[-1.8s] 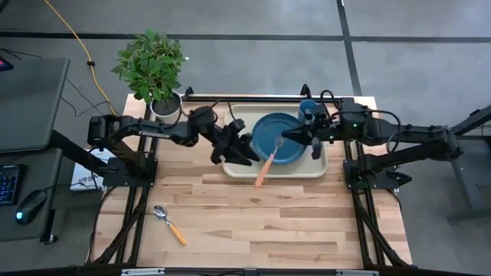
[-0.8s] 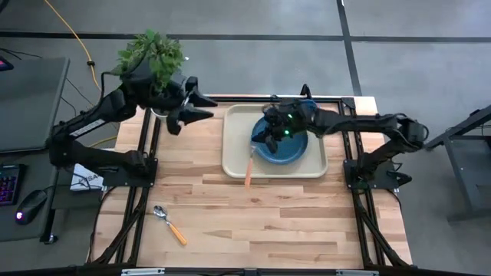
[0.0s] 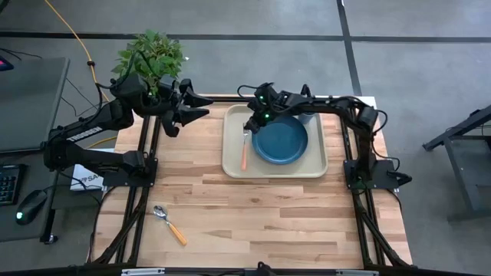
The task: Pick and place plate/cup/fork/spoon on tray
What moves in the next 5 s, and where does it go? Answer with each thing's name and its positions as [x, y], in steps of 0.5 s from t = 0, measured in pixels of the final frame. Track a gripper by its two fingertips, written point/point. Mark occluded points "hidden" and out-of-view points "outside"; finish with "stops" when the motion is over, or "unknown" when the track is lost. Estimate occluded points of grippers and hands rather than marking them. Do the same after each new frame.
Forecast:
fork with peach handle: [245, 150] [244, 147] [243, 144] [243, 143] [243, 143] [243, 143] [240, 142] stops
robot's right gripper: [244, 128]/[244, 128] [244, 129]/[244, 129] [246, 125]/[247, 124] [246, 122]/[248, 120] [234, 153]/[234, 153] [233, 159]/[233, 159] [238, 160]/[238, 160] [236, 156]/[236, 156] [227, 127]/[227, 127] stops

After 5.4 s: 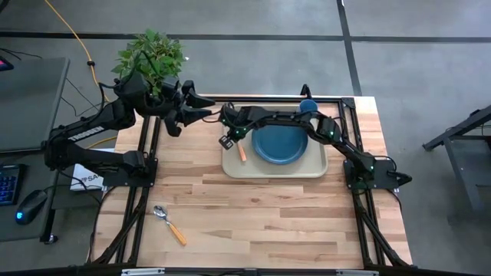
robot's left gripper: [214, 103]/[212, 111] [219, 105]/[217, 112] [219, 105]/[217, 113] [219, 105]/[217, 113] [219, 105]/[217, 112] [219, 105]/[217, 112] [219, 105]/[217, 112] [219, 105]/[217, 112] [224, 103]/[223, 109] [226, 103]/[225, 109] [226, 109]/[227, 114]
robot's right gripper: [232, 138]/[232, 138] [236, 137]/[236, 137] [240, 135]/[240, 135] [241, 135]/[241, 135] [231, 128]/[231, 128] [236, 123]/[236, 123] [244, 122]/[244, 122] [247, 125]/[247, 125] [242, 133]/[242, 133] [236, 123]/[236, 123] [266, 102]/[266, 102]

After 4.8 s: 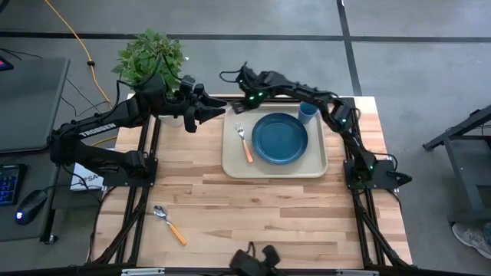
robot's left gripper: [226, 104]/[225, 110] [230, 121]/[234, 126] [229, 128]/[229, 128] [234, 126]/[234, 126] [244, 123]/[244, 123] [235, 116]/[235, 116] [238, 124]/[238, 124] [243, 125]/[243, 125] [240, 112]/[240, 112] [250, 116]/[250, 116] [230, 130]/[230, 130]
robot's right gripper: [244, 109]/[244, 109] [284, 106]/[284, 106] [289, 126]/[289, 126] [282, 127]/[282, 127] stops

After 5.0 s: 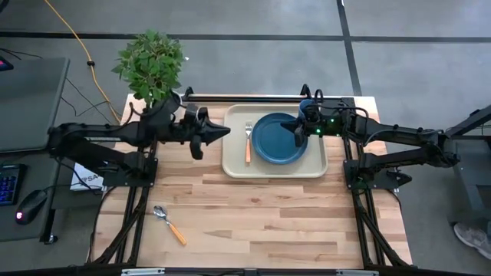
spoon with orange handle: [170, 225] [170, 225] [170, 225] [170, 225] [172, 222] [195, 190] [222, 150] [236, 137] [245, 129] [263, 112] [265, 97]
robot's left gripper: [230, 130]/[230, 130] [209, 179]/[204, 189] [171, 224]/[161, 233] [174, 224]/[167, 234] [173, 223]/[172, 224] [198, 194]/[198, 194] [226, 143]/[226, 143] [236, 142]/[236, 142] [240, 138]/[240, 138] [239, 126]/[242, 130] [234, 126]/[234, 127]
robot's right gripper: [281, 124]/[281, 124] [281, 122]/[281, 122] [282, 119]/[282, 119] [284, 123]/[284, 123] [285, 125]/[285, 125] [281, 128]/[281, 128] [257, 134]/[258, 133] [236, 128]/[243, 126] [243, 124]/[245, 123] [264, 108]/[264, 108] [269, 96]/[270, 96]

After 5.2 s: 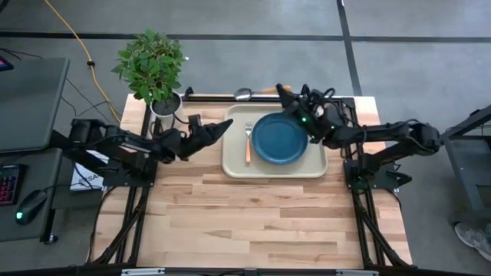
spoon with orange handle: [262, 92] [255, 95] [248, 97] [248, 97] [248, 96] [241, 105] [233, 124] [236, 144] stops
robot's left gripper: [232, 121]/[231, 121] [250, 94]/[252, 96] [246, 85]/[249, 86] [247, 84]/[247, 84] [247, 81]/[247, 81] [248, 80]/[248, 80] [240, 116]/[241, 117] [243, 138]/[245, 139] [241, 135]/[243, 136] [240, 130]/[242, 132] [241, 125]/[241, 125]
robot's right gripper: [276, 86]/[276, 86] [272, 87]/[272, 87] [264, 95]/[264, 95] [265, 95]/[265, 95] [264, 97]/[267, 95] [271, 103]/[279, 99] [293, 125]/[300, 119] [290, 128]/[298, 122] [284, 131]/[292, 126] stops

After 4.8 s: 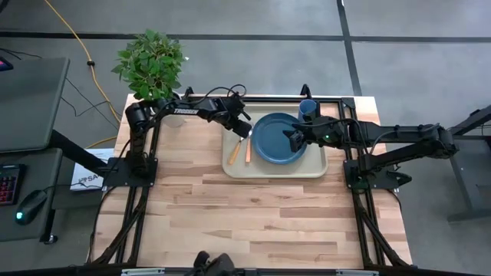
robot's left gripper: [239, 128]/[241, 129] [244, 137]/[244, 137] [244, 133]/[244, 133] [240, 132]/[240, 132] [238, 132]/[238, 132] [241, 126]/[241, 126] [243, 132]/[243, 132] [211, 141]/[211, 141] [211, 142]/[211, 142] [202, 143]/[202, 143] [186, 154]/[186, 154]
robot's right gripper: [284, 131]/[292, 126] [284, 130]/[293, 124] [285, 129]/[293, 124] [285, 129]/[293, 124] [285, 128]/[293, 123] [285, 128]/[293, 123] [285, 129]/[291, 124] [277, 134]/[277, 133] [276, 141]/[276, 141] [280, 141]/[280, 141] [281, 146]/[281, 146]

